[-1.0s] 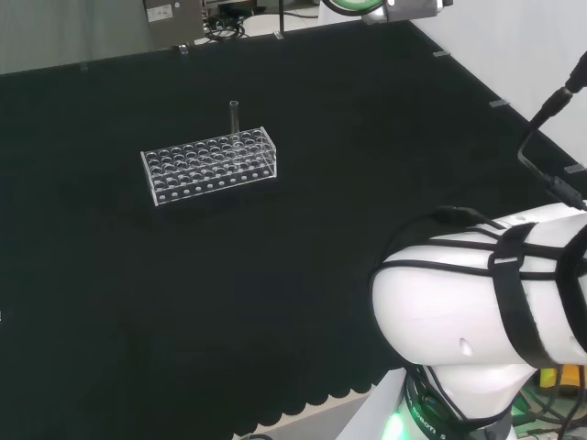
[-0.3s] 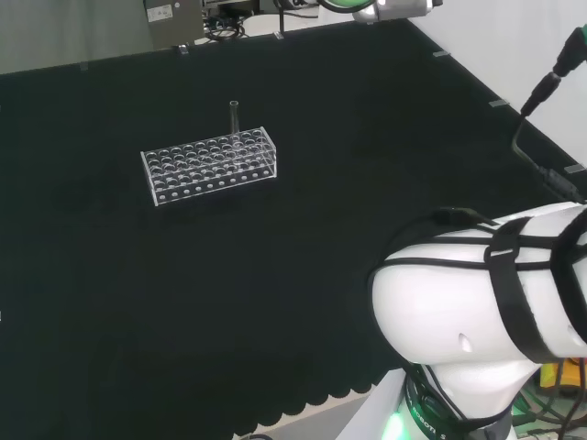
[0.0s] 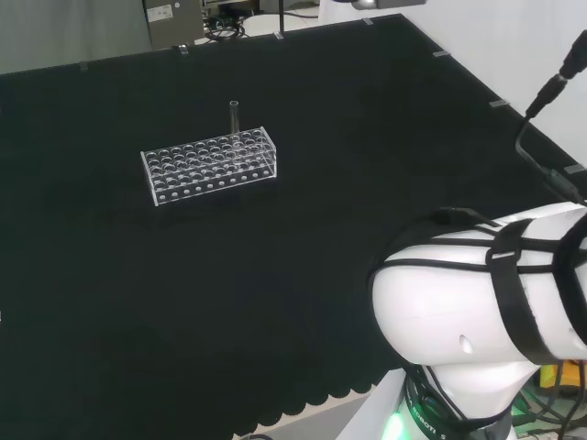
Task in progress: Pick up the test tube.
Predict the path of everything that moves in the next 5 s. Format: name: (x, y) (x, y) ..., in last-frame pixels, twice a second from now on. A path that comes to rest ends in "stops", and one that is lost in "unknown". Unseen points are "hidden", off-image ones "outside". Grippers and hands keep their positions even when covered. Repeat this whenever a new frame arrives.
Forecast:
robot's hand: outside outside outside (251, 36) (239, 67) (228, 83) (222, 101) (229, 110) (232, 114) (229, 117) (230, 123)

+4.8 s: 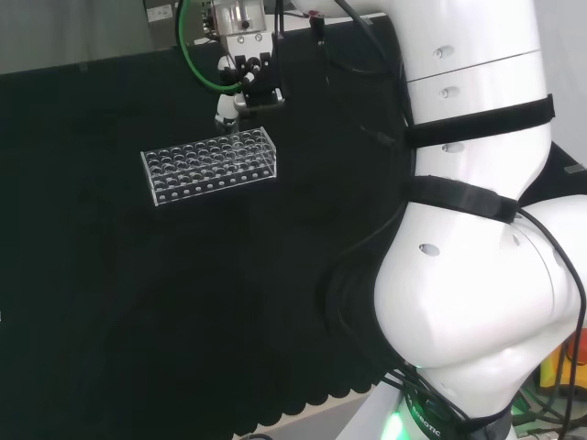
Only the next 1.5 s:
clear glass test tube: (236, 136) (236, 136) (231, 127) (230, 114)
robot's hand: (228, 120) (223, 123) (224, 112) (227, 101)

